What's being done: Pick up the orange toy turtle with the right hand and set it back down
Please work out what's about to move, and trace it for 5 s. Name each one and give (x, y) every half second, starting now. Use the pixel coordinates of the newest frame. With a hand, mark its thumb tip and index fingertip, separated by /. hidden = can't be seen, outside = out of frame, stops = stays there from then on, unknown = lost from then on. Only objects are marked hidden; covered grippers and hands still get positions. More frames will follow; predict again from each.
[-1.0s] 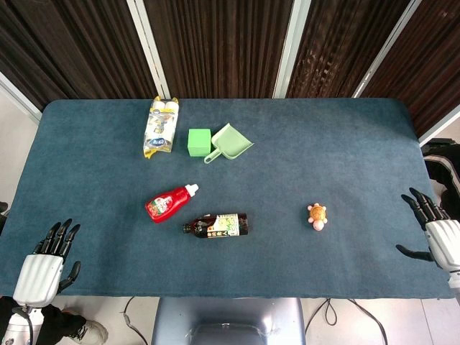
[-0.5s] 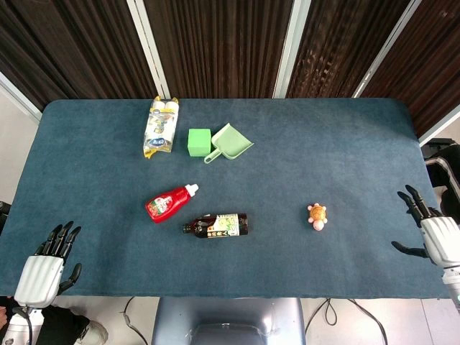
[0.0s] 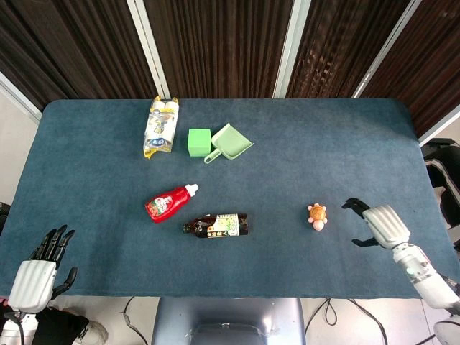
orange toy turtle: (317, 216) (317, 216) (316, 214) (316, 214) (320, 218) (326, 219) (326, 219) (326, 218) (324, 214) (323, 211) (316, 205)
right robot hand: (352, 240)/(342, 207) (327, 236)/(318, 207) (322, 227)/(315, 206) (321, 221)/(315, 207) (326, 222)/(317, 209) (333, 233)/(323, 191) (333, 237)/(323, 207) (328, 229)/(325, 209) (326, 225)/(324, 206) (328, 225)/(325, 201) (336, 228)/(329, 184)

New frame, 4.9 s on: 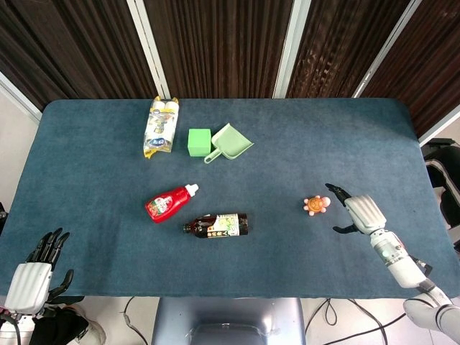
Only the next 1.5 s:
right robot hand: (333, 228)/(326, 185) (354, 231)/(352, 184) (396, 236)/(403, 187) (400, 235)/(410, 187)

